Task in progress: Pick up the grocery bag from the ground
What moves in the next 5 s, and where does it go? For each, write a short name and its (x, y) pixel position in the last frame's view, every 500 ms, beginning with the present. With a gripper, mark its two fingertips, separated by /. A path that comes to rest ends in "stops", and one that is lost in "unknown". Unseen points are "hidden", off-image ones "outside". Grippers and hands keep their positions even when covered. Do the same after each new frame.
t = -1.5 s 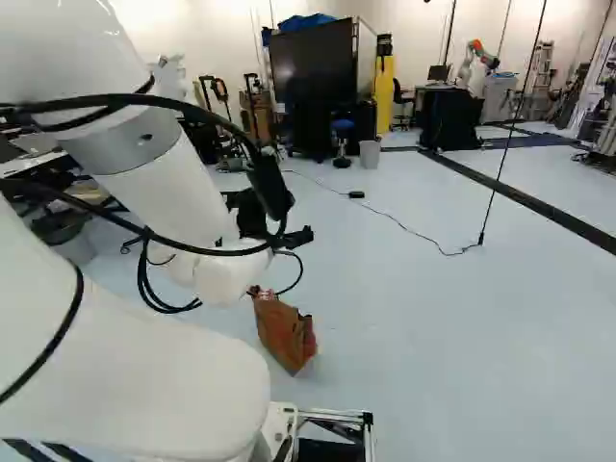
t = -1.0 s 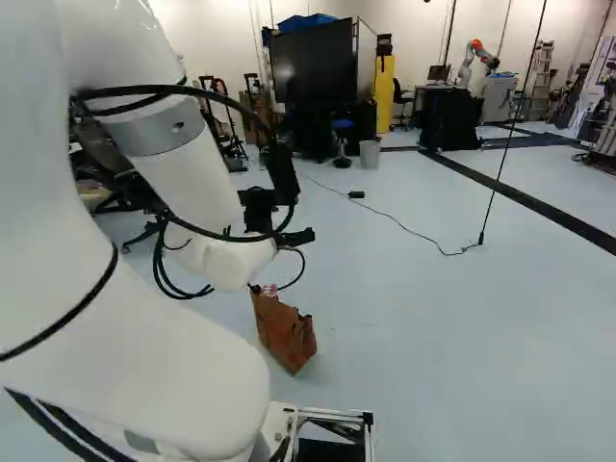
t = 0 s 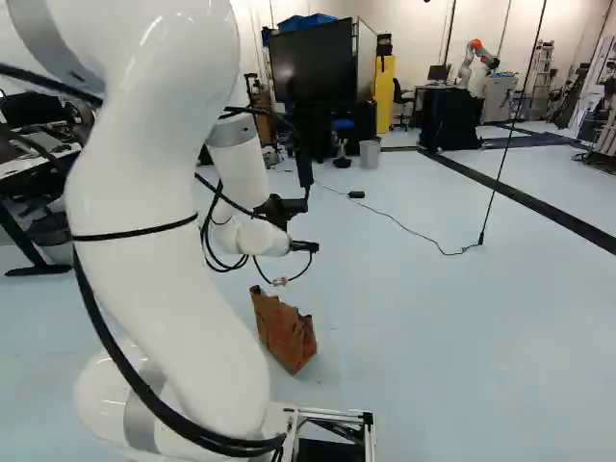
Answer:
robot's right gripper: (279, 251)/(315, 252) (281, 259)/(314, 257) (282, 275)/(311, 261) (284, 287)/(306, 266) (285, 295)/(305, 274) (282, 298)/(299, 276) (276, 299)/(292, 277) (274, 307)/(289, 285) (275, 312)/(290, 290) (276, 317)/(291, 295) (277, 321)/(291, 299)

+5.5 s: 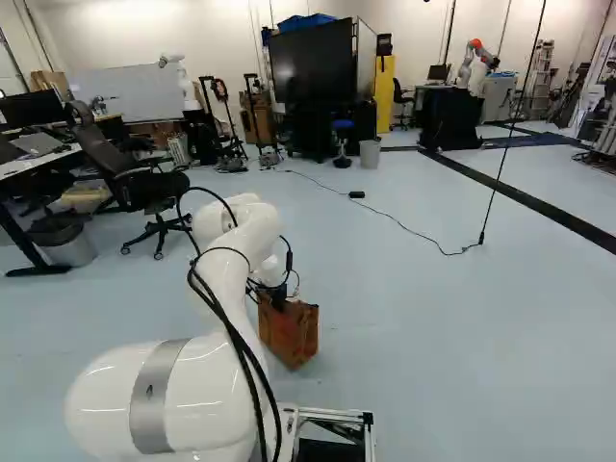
brown paper grocery bag: (288, 328) (291, 324) (286, 328) (285, 325) (280, 322) (282, 327) (290, 330) (291, 332) (297, 336) (299, 334) (300, 332)
robot's right gripper: (282, 315)/(287, 307) (283, 309)/(284, 309) (281, 311)/(281, 310) (277, 309)/(278, 308) (274, 305)/(274, 304) (277, 304)/(278, 304) (285, 305)/(286, 305) (291, 309)/(292, 309) (298, 314)/(299, 313) stops

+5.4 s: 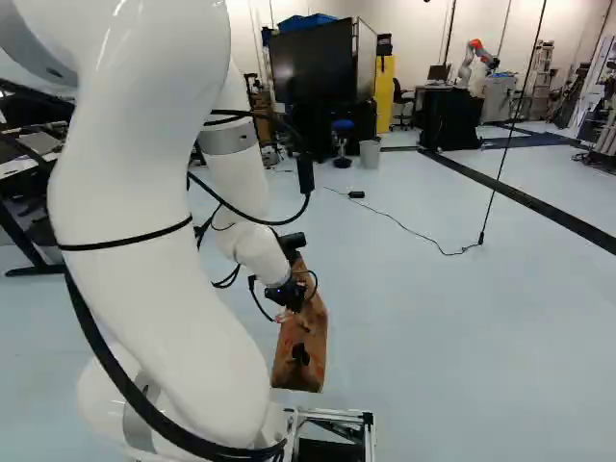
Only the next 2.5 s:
brown paper grocery bag: (301, 330) (303, 308) (302, 281) (299, 260) (293, 247) (290, 241)
robot's right gripper: (302, 310)/(303, 309) (304, 294)/(305, 294) (303, 269)/(304, 269) (297, 247)/(298, 247) (292, 233)/(293, 233) (289, 229)/(291, 229)

